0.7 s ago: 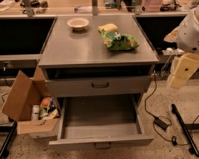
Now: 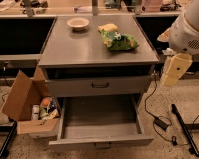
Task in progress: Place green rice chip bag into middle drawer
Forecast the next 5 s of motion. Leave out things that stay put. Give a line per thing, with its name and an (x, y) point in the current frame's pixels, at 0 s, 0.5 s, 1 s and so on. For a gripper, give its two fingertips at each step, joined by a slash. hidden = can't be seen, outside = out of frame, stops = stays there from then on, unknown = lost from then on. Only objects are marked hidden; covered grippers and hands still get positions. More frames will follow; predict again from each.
green rice chip bag: (119, 41) (119, 41) (119, 41) (119, 41) (119, 41) (119, 41) (119, 41) (119, 41) (118, 41) (118, 42) (118, 45)
robot gripper: (165, 88)/(158, 39) (150, 76)/(147, 34) (134, 65)/(136, 29) (130, 59)/(133, 24) (126, 53)/(131, 20) (121, 52)/(127, 21) (117, 51)/(120, 31) (118, 48)/(121, 36) (119, 46)/(121, 36) (119, 46)/(121, 37) (120, 49)/(122, 40)

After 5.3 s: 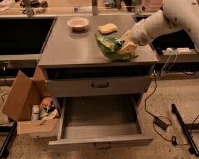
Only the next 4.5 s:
green rice chip bag: (115, 48) (111, 65) (105, 95) (105, 99) (103, 111) (104, 120) (105, 123) (107, 124) (109, 124) (107, 127)
robot gripper: (118, 52)/(119, 43) (118, 69)/(116, 58) (114, 97)/(109, 86) (113, 101)/(107, 90) (111, 112)/(106, 102) (110, 121)/(106, 113) (109, 125)/(107, 116) (111, 126)/(109, 118) (112, 126)/(111, 118) (113, 128)/(110, 117)

